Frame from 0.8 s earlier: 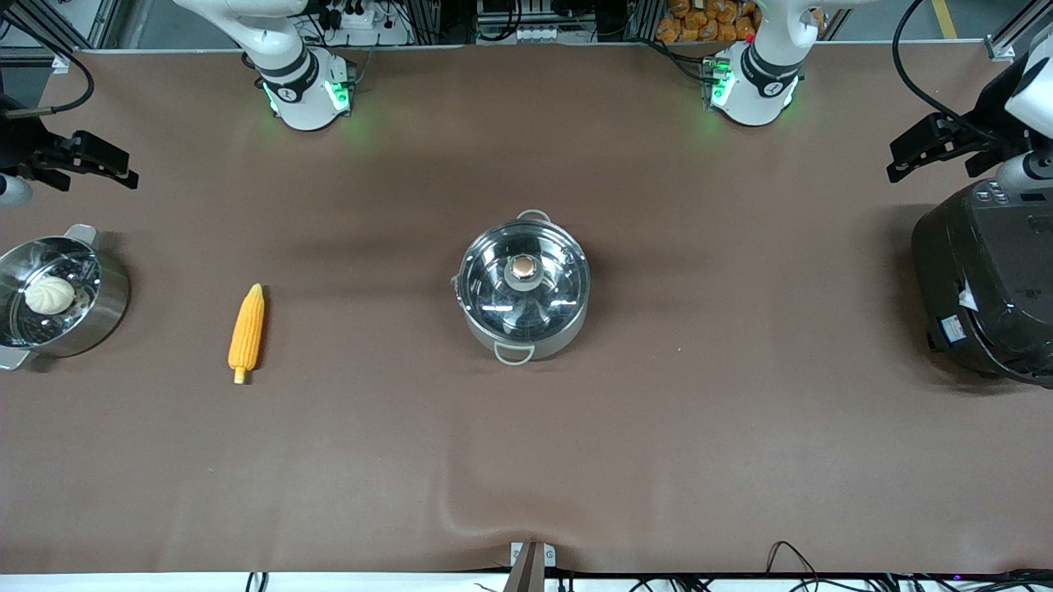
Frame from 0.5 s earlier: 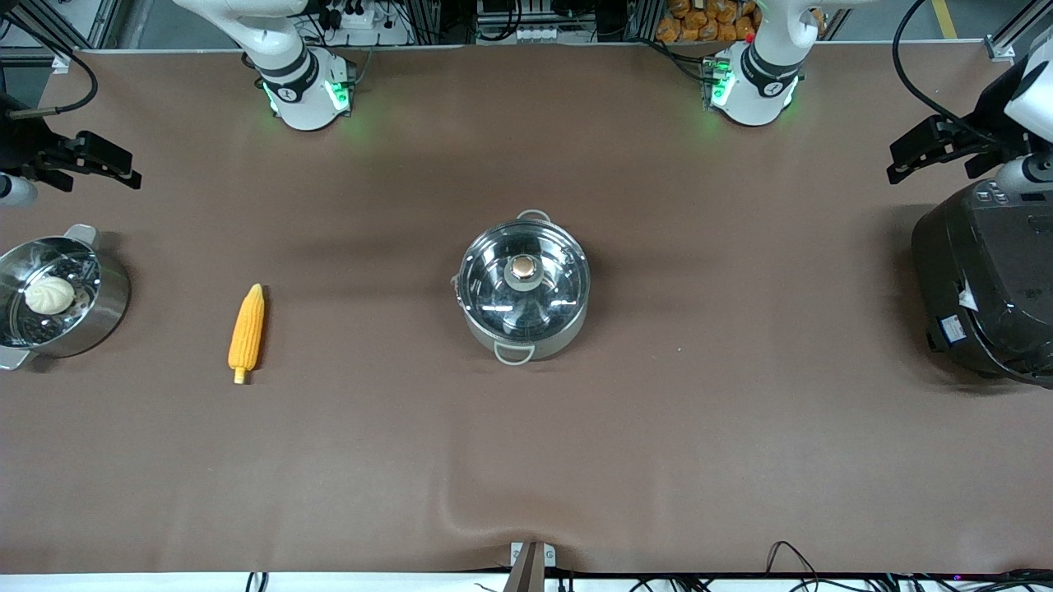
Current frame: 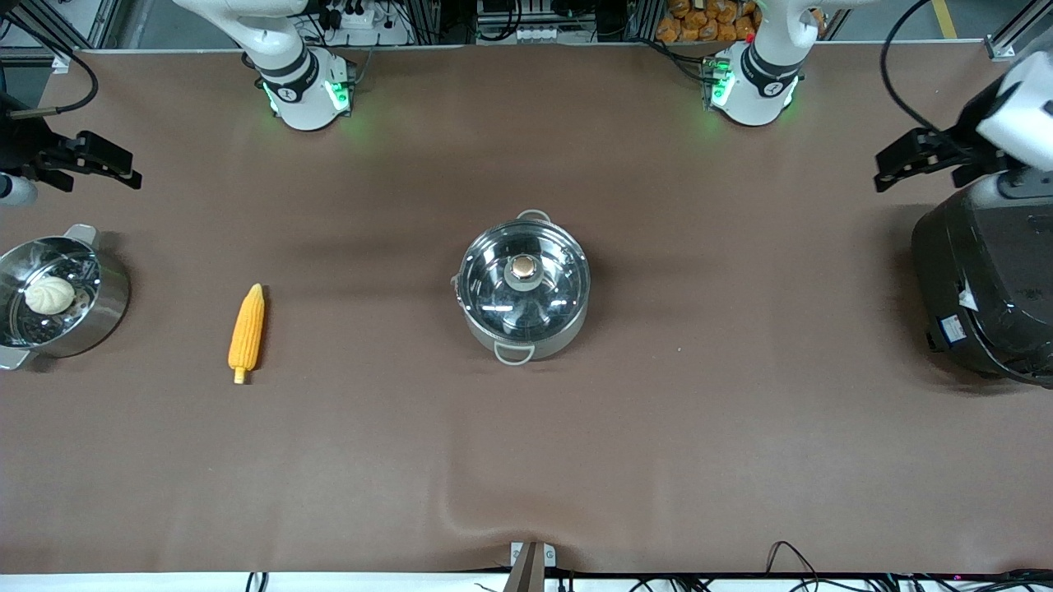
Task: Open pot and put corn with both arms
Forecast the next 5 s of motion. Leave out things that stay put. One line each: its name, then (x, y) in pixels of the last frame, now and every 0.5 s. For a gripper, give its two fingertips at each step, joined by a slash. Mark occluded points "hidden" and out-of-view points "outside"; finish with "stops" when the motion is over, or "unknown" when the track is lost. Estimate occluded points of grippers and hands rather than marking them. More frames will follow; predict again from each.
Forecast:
yellow corn cob: (247, 332) (247, 332) (247, 332) (247, 332) (247, 332) (247, 332) (247, 332) (249, 332) (255, 323) (279, 310) (376, 288)
glass pot lid with knob: (523, 280) (523, 280) (523, 280) (523, 280) (523, 280) (523, 280) (523, 280) (523, 280) (528, 284) (623, 293) (734, 304)
robot's left gripper: (878, 187)/(949, 181) (757, 199)/(824, 190) (604, 225)/(662, 208) (535, 245)/(586, 225) (509, 264)/(555, 242) (504, 280)/(548, 258) (505, 279)/(542, 259) (509, 275)/(532, 263) (510, 278)/(534, 266) (603, 284)/(629, 270) (733, 297)/(760, 287)
robot's right gripper: (75, 186)/(138, 183) (78, 188)/(141, 185) (102, 205)/(163, 201) (161, 284)/(212, 281) (204, 313)/(250, 311) (225, 326)/(267, 325) (227, 328)/(268, 328) (241, 332)/(261, 332) (248, 324)/(265, 323) (265, 311)/(284, 307) (363, 287)/(384, 284)

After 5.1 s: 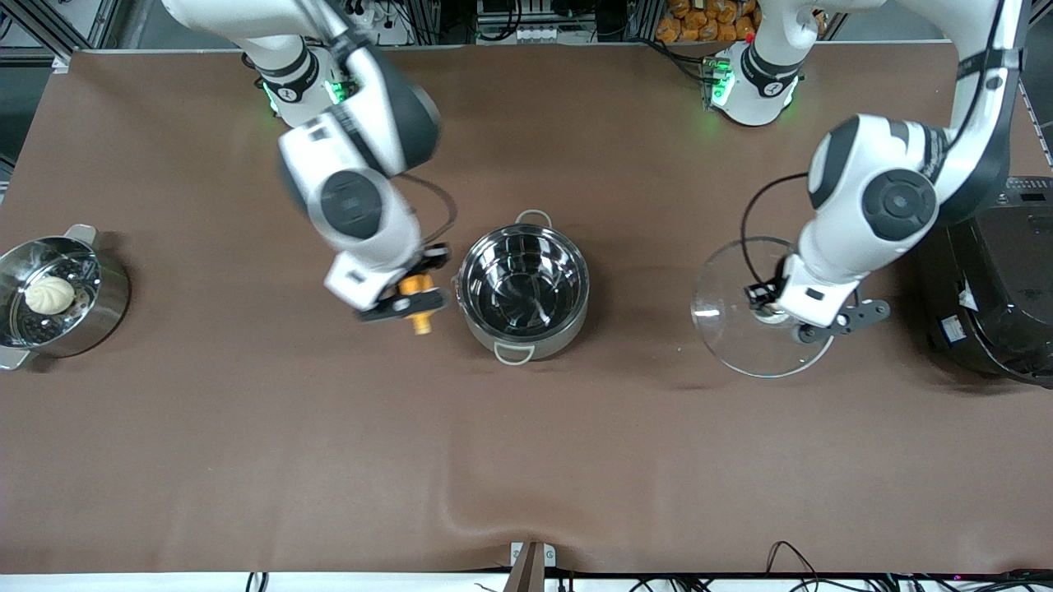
yellow corn cob: (411, 281) (476, 283) (508, 288) (522, 291) stops
robot's left gripper: (756, 304)/(782, 295) (780, 308)/(804, 301) (763, 306)/(785, 301) (760, 311)/(789, 304) (784, 319)/(829, 308) (809, 295)/(865, 283) (844, 265)/(910, 257) (854, 240)/(924, 234) (857, 237)/(928, 231) (863, 223)/(935, 221) (890, 218)/(963, 216)
robot's right gripper: (402, 273)/(422, 270) (464, 271)/(483, 265) (510, 271)/(528, 266) (509, 280)/(527, 274) (504, 283)/(531, 276) (468, 287)/(516, 278) (343, 302)/(398, 290) (225, 300)/(279, 292) (154, 266)/(209, 262) (73, 233)/(138, 227) (60, 201)/(123, 194)

